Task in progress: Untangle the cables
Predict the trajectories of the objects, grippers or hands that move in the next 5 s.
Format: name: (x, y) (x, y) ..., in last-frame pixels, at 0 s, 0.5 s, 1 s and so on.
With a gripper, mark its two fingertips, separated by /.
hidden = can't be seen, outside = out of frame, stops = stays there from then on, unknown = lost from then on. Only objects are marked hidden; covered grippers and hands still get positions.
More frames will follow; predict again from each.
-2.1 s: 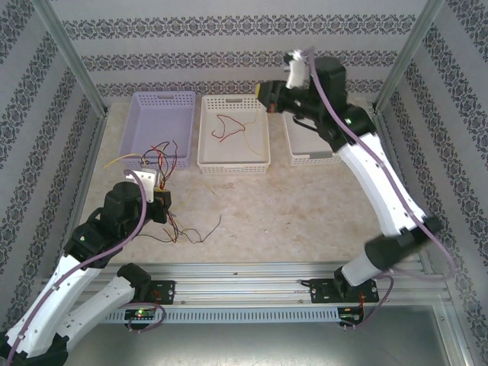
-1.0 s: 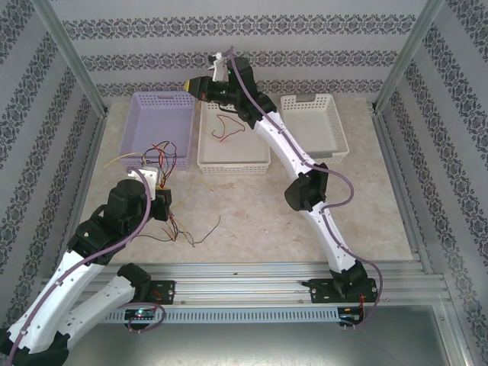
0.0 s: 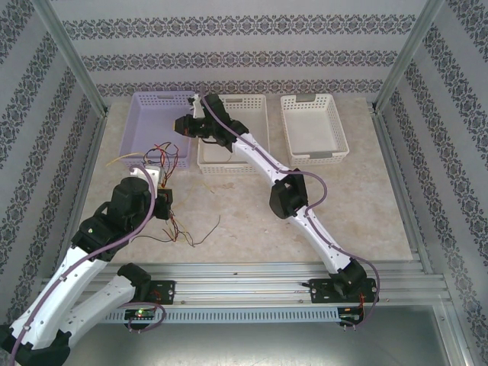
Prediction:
yellow cable: (187, 159) (183, 174) stops
yellow cable: (215, 149) (213, 149) (209, 133) (215, 130) stops
yellow cable: (153, 185) (154, 185) (155, 185) (155, 185) (182, 194) (210, 190) (213, 208) (208, 208) (207, 208) (207, 208) (214, 209)
yellow cable: (172, 206) (172, 206) (172, 206) (172, 206) (187, 202) (213, 198) (218, 215) (214, 214) (213, 213) (213, 213) (219, 214)
red cable: (167, 190) (168, 190) (168, 190) (169, 190) (183, 189) (210, 196) (213, 212) (209, 211) (209, 210) (209, 210) (217, 212)
red cable: (169, 194) (170, 194) (171, 194) (171, 194) (184, 197) (214, 206) (218, 224) (215, 221) (215, 220) (215, 220) (223, 222)
black cable: (182, 206) (182, 206) (183, 206) (183, 206) (192, 206) (216, 204) (215, 217) (212, 215) (212, 215) (212, 215) (220, 217)
black cable: (162, 197) (162, 197) (163, 197) (163, 197) (178, 200) (205, 202) (207, 213) (203, 211) (203, 210) (203, 210) (211, 214)
robot's left gripper: (168, 190)/(169, 190) (168, 190)/(169, 190) (169, 190)/(170, 191) (169, 190)/(170, 191) (183, 188)/(186, 188) (213, 173)/(217, 172) (201, 191)/(213, 187) (186, 216)/(202, 209) (186, 223)/(202, 215) stops
robot's right gripper: (174, 127)/(175, 127) (170, 133)/(181, 134) (175, 104)/(191, 102) (177, 122)/(191, 120) (208, 154)/(221, 150) (224, 200)/(234, 193) (227, 211)/(237, 205) (214, 219)/(223, 213) (214, 224)/(221, 219) (213, 224)/(216, 222) (213, 212)/(213, 212)

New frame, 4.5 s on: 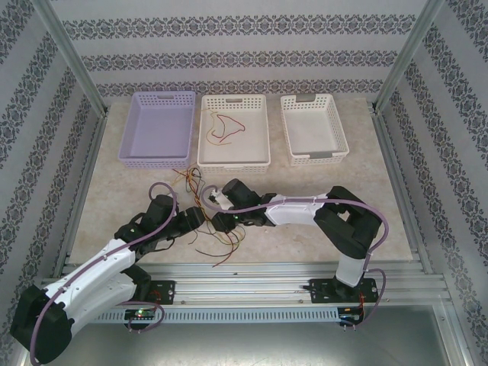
yellow cable: (207, 208) (214, 209) (217, 207) (219, 207) (219, 207) (219, 208) (221, 209) (220, 210) (216, 211) (218, 211) (214, 203)
yellow cable: (213, 213) (220, 214) (225, 213) (226, 213) (226, 213) (226, 213) (227, 213) (227, 214) (224, 215) (227, 213) (227, 205)
red cable: (209, 210) (217, 212) (222, 211) (223, 210) (223, 211) (223, 211) (225, 211) (223, 212) (219, 214) (227, 214) (225, 205)
red cable: (215, 220) (224, 222) (229, 222) (230, 221) (230, 221) (230, 221) (231, 221) (230, 220) (228, 220) (242, 218) (246, 203)
black cable: (212, 215) (221, 218) (224, 216) (225, 215) (225, 215) (226, 216) (227, 215) (233, 212) (241, 208) (262, 201) (286, 190)
black cable: (203, 210) (212, 214) (214, 214) (214, 213) (215, 214) (217, 215) (219, 214) (220, 215) (220, 218) (231, 213) (232, 202)
robot's left gripper: (186, 224)/(202, 216) (188, 226)/(202, 219) (202, 222)/(215, 215) (203, 217)/(211, 212) (209, 211)/(213, 208) (217, 208)/(220, 206) (219, 210)/(221, 209) (222, 209)/(222, 209) (212, 212)/(212, 212) (206, 217)/(206, 217) (187, 203)/(187, 203)
robot's right gripper: (213, 224)/(216, 222) (213, 210)/(213, 210) (219, 198)/(219, 198) (220, 197)/(220, 197) (219, 197)/(219, 197) (218, 198)/(218, 198) (218, 198)/(218, 198) (220, 197)/(220, 197) (247, 182)/(247, 182) (295, 168)/(295, 168) (339, 167)/(339, 168)

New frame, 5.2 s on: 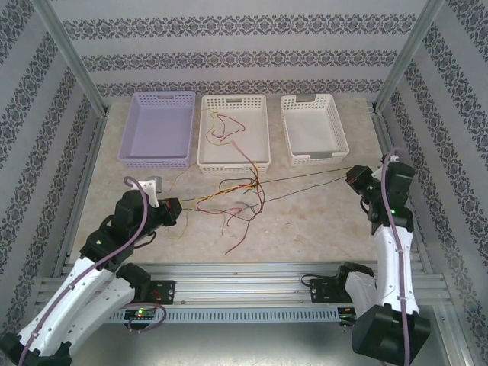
yellow cable: (212, 200) (257, 202) (302, 224) (306, 244) (305, 248) (297, 238) (273, 209) (225, 184) (216, 175) (210, 177) (204, 183)
yellow cable: (227, 203) (272, 206) (308, 217) (308, 227) (307, 229) (302, 223) (289, 206) (254, 179) (249, 176) (239, 180) (227, 187)
red cable: (225, 202) (268, 209) (301, 223) (306, 231) (307, 232) (298, 226) (272, 209) (231, 177) (206, 173) (202, 177) (205, 183)
red cable: (248, 198) (278, 209) (295, 216) (295, 215) (296, 215) (295, 212) (294, 204) (274, 181) (259, 188) (244, 193) (227, 196)
black cable: (294, 187) (316, 198) (329, 208) (328, 214) (328, 215) (325, 210) (315, 195) (308, 184) (318, 193) (300, 193) (272, 190)
black cable: (233, 198) (274, 205) (308, 215) (313, 231) (313, 236) (306, 228) (285, 205) (245, 182) (235, 188) (228, 192) (221, 195)
robot's left gripper: (180, 201)/(180, 201) (146, 189)/(146, 189) (181, 203)/(195, 200) (229, 218)/(248, 221) (270, 226)/(290, 235) (276, 234)/(288, 240) (258, 210)/(259, 210) (192, 167)/(193, 167) (153, 157)/(154, 157) (145, 153)/(145, 153) (169, 159)/(170, 159)
robot's right gripper: (351, 170)/(351, 170) (375, 184)/(375, 184) (354, 178)/(354, 178) (340, 176)/(340, 176) (338, 175)/(338, 175) (338, 175)/(338, 175) (340, 175)/(340, 175) (349, 175)/(349, 175) (369, 191)/(369, 191) (360, 192)/(360, 192) (300, 166)/(312, 170)

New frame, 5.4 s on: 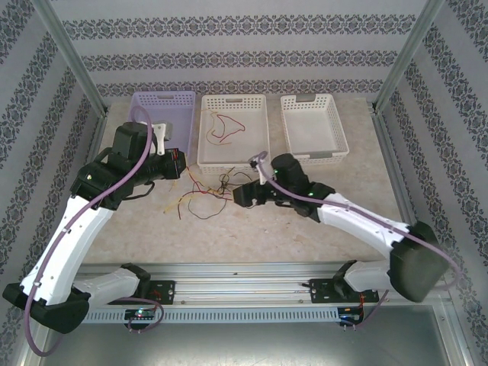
yellow cable: (200, 188) (200, 188) (200, 191) (200, 190) (204, 184) (196, 168) (160, 150) (118, 133) (139, 148) (196, 171) (221, 169)
yellow cable: (217, 192) (213, 195) (213, 196) (213, 196) (226, 190) (232, 186) (190, 183) (136, 180) (137, 187) (159, 197) (162, 200)
red cable: (207, 189) (210, 187) (210, 188) (210, 188) (204, 182) (189, 176) (156, 164) (119, 152) (144, 157) (193, 174) (208, 181)
red cable: (213, 198) (213, 198) (213, 198) (213, 198) (220, 196) (242, 193) (257, 195) (268, 197) (272, 198) stops
black cable: (248, 187) (255, 187) (255, 187) (255, 187) (268, 191) (289, 193) (291, 198) (287, 204) (270, 207) (267, 200) (277, 190)
black cable: (215, 198) (215, 198) (215, 198) (215, 198) (223, 197) (202, 195) (176, 194) (151, 191) (159, 199) (179, 209) (183, 211)
robot's left gripper: (184, 159)/(184, 159) (186, 158)/(186, 158) (185, 165)/(186, 165) (185, 166)/(186, 166) (162, 161)/(163, 161) (137, 152)/(138, 152) (120, 144)/(121, 144) (88, 134)/(89, 134) (121, 144)/(122, 144) (171, 156)/(171, 156) (187, 156)/(188, 156)
robot's right gripper: (232, 193)/(246, 187) (218, 195)/(232, 187) (214, 183)/(227, 183) (215, 184)/(221, 187) (253, 182)/(253, 182) (302, 184)/(302, 184) (326, 189)/(326, 189) (337, 194)/(337, 194) (306, 180)/(306, 180) (253, 177)/(265, 177) (214, 195)/(225, 188)

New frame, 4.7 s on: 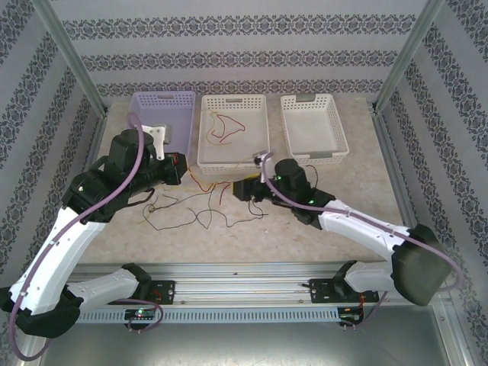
yellow cable: (217, 174) (224, 166) (224, 163) (214, 173) (200, 165) (184, 161) (148, 159) (145, 162) (186, 176) (208, 187) (221, 197)
yellow cable: (162, 200) (162, 200) (164, 200) (200, 194) (226, 191) (240, 183) (240, 189) (246, 197) (267, 202) (274, 204) (274, 204)
red cable: (207, 182) (209, 179) (208, 178) (209, 178) (205, 171) (193, 165) (168, 157) (165, 160) (192, 179) (211, 190) (226, 197)
black cable: (183, 211) (183, 211) (183, 210) (202, 211) (250, 204) (273, 200) (286, 198) (298, 193) (306, 184) (301, 192) (290, 208)
robot's left gripper: (184, 159)/(185, 159) (187, 156)/(188, 156) (186, 156)/(187, 156) (173, 153)/(174, 153) (160, 152)/(160, 152) (137, 147)/(138, 147) (121, 147)/(122, 147) (133, 157)/(134, 157) (161, 169)/(162, 169) (177, 176)/(178, 176) (190, 180)/(191, 181)
robot's right gripper: (232, 184)/(244, 180) (207, 204)/(217, 196) (210, 197)/(216, 193) (228, 193)/(228, 193) (282, 178)/(282, 178) (319, 182)/(319, 182) (354, 182)/(354, 183) (357, 166)/(357, 166) (362, 115)/(362, 115) (335, 101)/(335, 101) (282, 165)/(282, 165)

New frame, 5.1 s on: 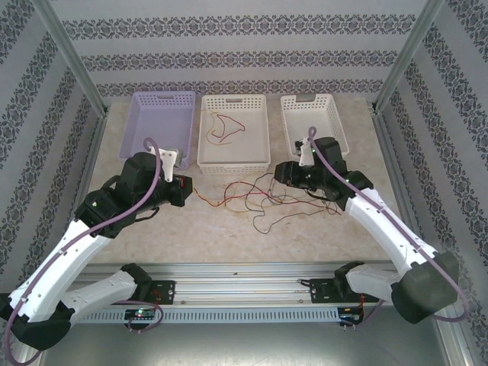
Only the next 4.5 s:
yellow cable: (223, 198) (224, 199) (225, 199) (217, 191) (209, 184) (231, 156) (260, 137) (275, 136) (280, 137) (287, 141)
red cable: (228, 197) (230, 199) (233, 201) (224, 219) (215, 237) (222, 244) (228, 245) (228, 245) (231, 243) (232, 211)
robot's left gripper: (191, 181)/(192, 181) (198, 184)/(198, 184) (201, 185)/(202, 185) (201, 185)/(202, 185) (199, 186)/(205, 187) (194, 197)/(208, 198) (214, 225)/(231, 228) (228, 229)/(241, 235) (233, 230)/(239, 233) (241, 200)/(241, 200)
robot's right gripper: (274, 173)/(279, 174) (232, 194)/(242, 187) (214, 215)/(220, 207) (216, 209)/(216, 209) (219, 203)/(219, 203) (242, 181)/(242, 181) (261, 164)/(261, 164) (274, 163)/(274, 163) (278, 166)/(278, 166) (285, 170)/(285, 170)

